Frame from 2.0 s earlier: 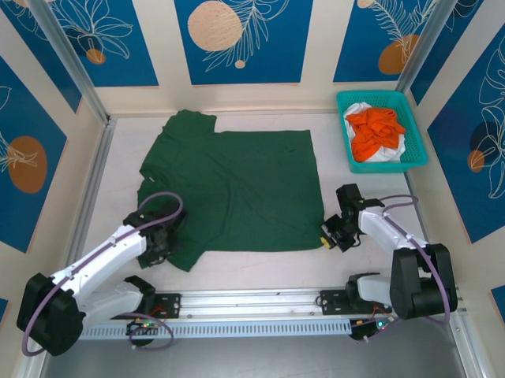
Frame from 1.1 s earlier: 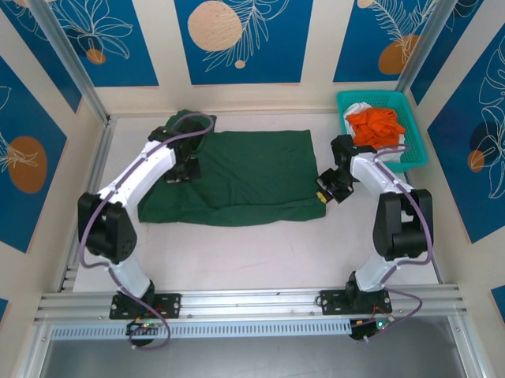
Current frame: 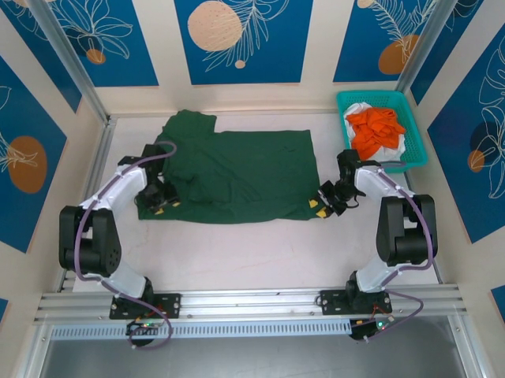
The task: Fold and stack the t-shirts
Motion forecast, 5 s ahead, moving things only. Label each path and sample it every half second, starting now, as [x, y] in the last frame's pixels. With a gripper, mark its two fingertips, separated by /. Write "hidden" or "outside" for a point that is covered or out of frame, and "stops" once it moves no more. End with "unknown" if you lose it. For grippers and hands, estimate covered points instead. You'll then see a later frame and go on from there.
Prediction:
robot's left gripper: [163, 210]/[174, 205] [154, 211]/[164, 207] [146, 204]/[156, 200] [137, 202]/[151, 195] [177, 208]/[181, 205] [165, 215]/[169, 213] [155, 220]/[159, 218] [148, 230]/[154, 226] [160, 215]/[166, 210] [157, 221]/[162, 217] [157, 222]/[162, 218]
robot's right gripper: [313, 206]/[318, 212] [317, 210]/[323, 216] [321, 208]/[330, 219] [321, 199]/[333, 213] [312, 207]/[313, 207] [315, 218]/[315, 219] [316, 223]/[318, 225] [316, 227]/[328, 239] [247, 185]/[261, 191] [188, 202]/[201, 202] [184, 206]/[197, 205]

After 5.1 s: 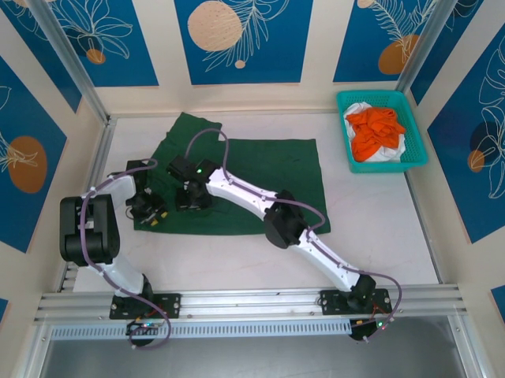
dark green t-shirt: [229, 182] [229, 182] [229, 182] [229, 182] [229, 182] [229, 182] [228, 182] [228, 183] [227, 183] [226, 185] [223, 194]
robot's left gripper: [157, 222]/[162, 218] [157, 222]/[162, 218] [157, 222]/[162, 218] [157, 222]/[162, 218] [157, 222]/[162, 218] [156, 222]/[162, 218] [152, 200]/[166, 192] [183, 223]/[197, 219] [181, 231]/[194, 227] [180, 232]/[193, 228] [176, 251]/[189, 245]
robot's right gripper: [183, 208]/[196, 206] [187, 208]/[193, 207] [193, 204]/[195, 204] [204, 190]/[206, 190] [219, 191]/[221, 191] [225, 188]/[235, 190] [265, 195]/[278, 200] [300, 233]/[308, 238] [305, 229]/[309, 234] [305, 228]/[307, 231] [306, 243]/[309, 247]

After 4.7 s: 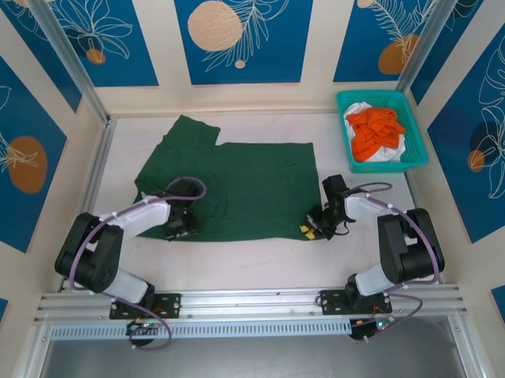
dark green t-shirt: [225, 187] [222, 200] [219, 209] stops
robot's left gripper: [179, 237]/[192, 233] [174, 262]/[186, 255] [164, 273]/[179, 264] [166, 188]/[190, 177] [166, 149]/[182, 140] [172, 135]/[185, 128] [171, 136]/[184, 131] [168, 134]/[181, 130] [170, 133]/[180, 130] stops
robot's right gripper: [303, 231]/[306, 234] [310, 252]/[315, 257] [312, 252]/[320, 263] [306, 200]/[320, 213] [296, 160]/[312, 170] [294, 151]/[308, 157] [293, 147]/[306, 153] [293, 147]/[305, 154] [295, 144]/[306, 152] [297, 142]/[309, 150] [300, 141]/[312, 148]

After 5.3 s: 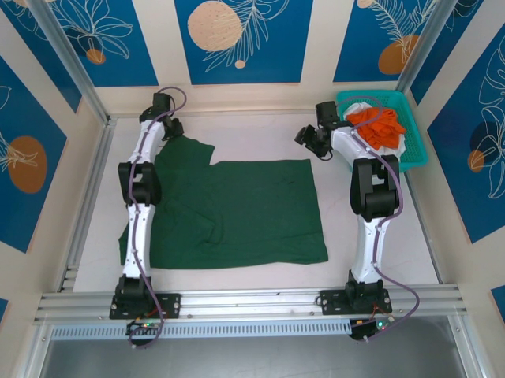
dark green t-shirt: [219, 209] [220, 209] [220, 210] [220, 210] [221, 211] [221, 211] [222, 214] [224, 220] [224, 225] stops
robot's left gripper: [174, 135]/[179, 133] [180, 134]/[180, 134] [185, 135]/[185, 135] [184, 132]/[184, 132] [184, 131]/[184, 131] [186, 131]/[186, 131] [183, 150]/[183, 150] [164, 178]/[164, 178] [160, 191]/[160, 191] [135, 213]/[149, 204] [130, 209]/[144, 199]
robot's right gripper: [300, 141]/[312, 149] [303, 142]/[314, 150] [305, 150]/[313, 156] [306, 156]/[311, 160] [307, 158]/[308, 158] [305, 159]/[306, 160] [308, 164]/[308, 164] [313, 172]/[313, 172] [319, 180]/[319, 180] [318, 194]/[325, 197] [317, 186]/[324, 191]

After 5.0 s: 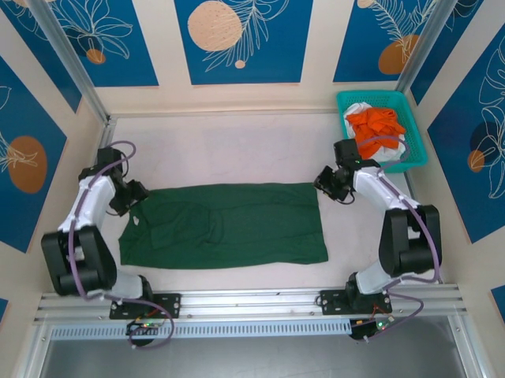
dark green t-shirt: [223, 226] [223, 226] [223, 226] [223, 225] [223, 220] [223, 216] [225, 217] [225, 217] [226, 214] [234, 206] [260, 193]
robot's left gripper: [130, 209]/[144, 199] [137, 197]/[150, 188] [140, 198]/[148, 193] [143, 191]/[148, 188] [144, 188]/[144, 188] [135, 171]/[135, 171] [123, 164]/[135, 155] [162, 182]/[179, 171] [166, 219]/[184, 205] [180, 193]/[197, 184] [226, 145]/[243, 140]
robot's right gripper: [317, 186]/[325, 192] [301, 188]/[306, 191] [301, 190]/[306, 193] [301, 192]/[305, 195] [302, 192]/[306, 195] [305, 188]/[313, 194] [303, 180]/[313, 188] [291, 182]/[303, 189] [272, 223]/[284, 227] [273, 234]/[285, 238] [263, 232]/[275, 240]

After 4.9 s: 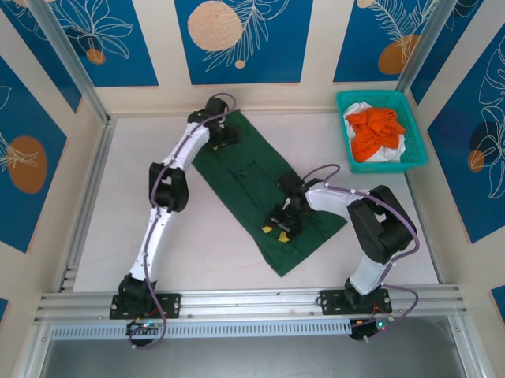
dark green t-shirt: [262, 191] [253, 199] [246, 201] [246, 201] [246, 201] [246, 201] [245, 201] [244, 205] [243, 194] [242, 177] [242, 174]
robot's left gripper: [219, 148]/[236, 142] [232, 140]/[250, 137] [189, 110]/[214, 103] [195, 244]/[213, 240] [198, 276]/[212, 272] [208, 276]/[218, 273] [213, 276]/[213, 276] [206, 279]/[206, 279] [204, 243]/[204, 243] [209, 191]/[209, 191] [207, 183]/[208, 182]
robot's right gripper: [267, 232]/[278, 238] [230, 234]/[242, 244] [212, 235]/[230, 245] [285, 248]/[301, 257] [298, 262]/[309, 269] [295, 259]/[303, 263] [295, 263]/[299, 265] [293, 276]/[293, 277] [286, 244]/[286, 245] [280, 185]/[280, 186] [281, 176]/[281, 176]

